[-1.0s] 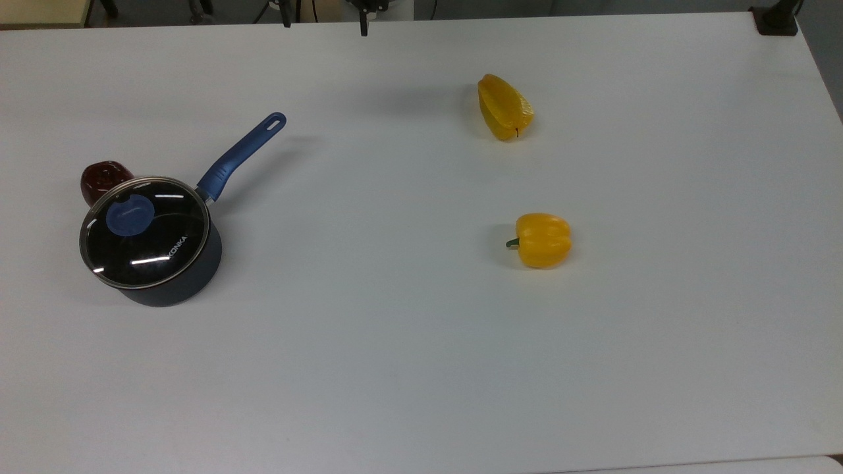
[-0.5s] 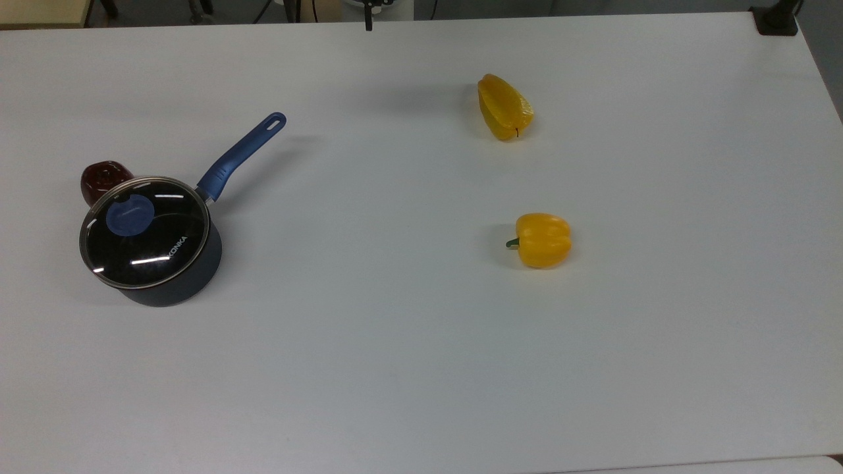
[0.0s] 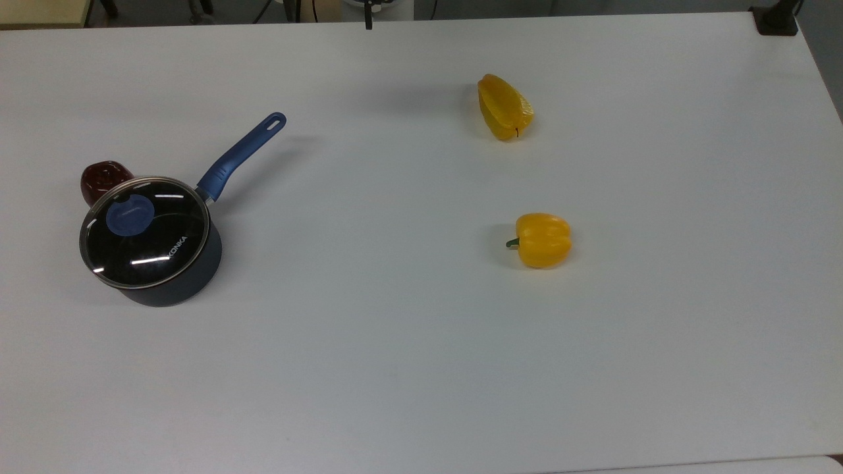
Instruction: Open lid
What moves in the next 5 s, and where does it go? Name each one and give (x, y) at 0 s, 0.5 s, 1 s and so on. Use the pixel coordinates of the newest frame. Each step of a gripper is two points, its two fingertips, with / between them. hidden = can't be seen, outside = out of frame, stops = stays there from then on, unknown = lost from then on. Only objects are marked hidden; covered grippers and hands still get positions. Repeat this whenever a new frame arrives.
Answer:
glass lid with blue knob: (145, 232) (145, 232) (145, 232) (145, 232) (145, 232) (145, 232) (145, 232) (146, 234) (178, 217) (337, 191) (397, 202)
gripper: (294, 21)/(364, 26) (284, 18)/(354, 24) (206, 38)/(273, 53) (127, 119)/(180, 145) (112, 171)/(156, 204) (109, 185)/(152, 218) (120, 206)/(161, 237) (124, 214)/(153, 236) (153, 194)/(187, 215) (308, 174)/(348, 187) (381, 189)/(420, 199)

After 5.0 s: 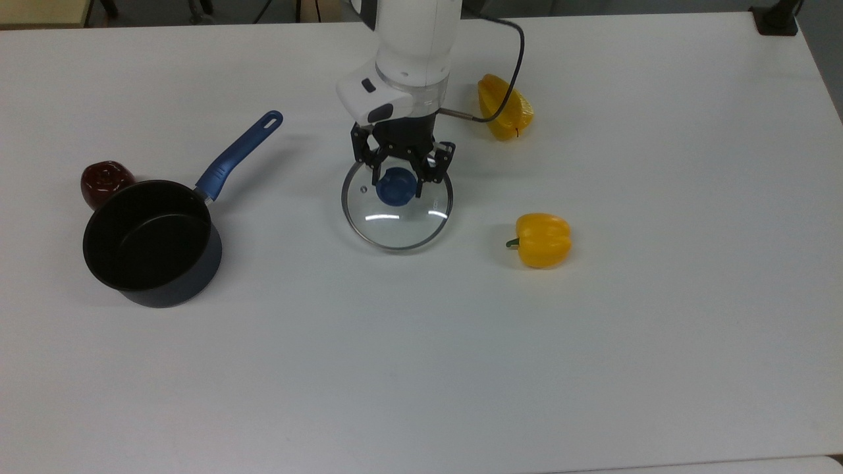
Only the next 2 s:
glass lid with blue knob: (396, 201) (399, 230) (399, 245) stops
gripper: (381, 188)/(420, 198) (383, 219)/(421, 228) (375, 233)/(427, 243) (343, 155)/(404, 167) (324, 37)/(391, 38)

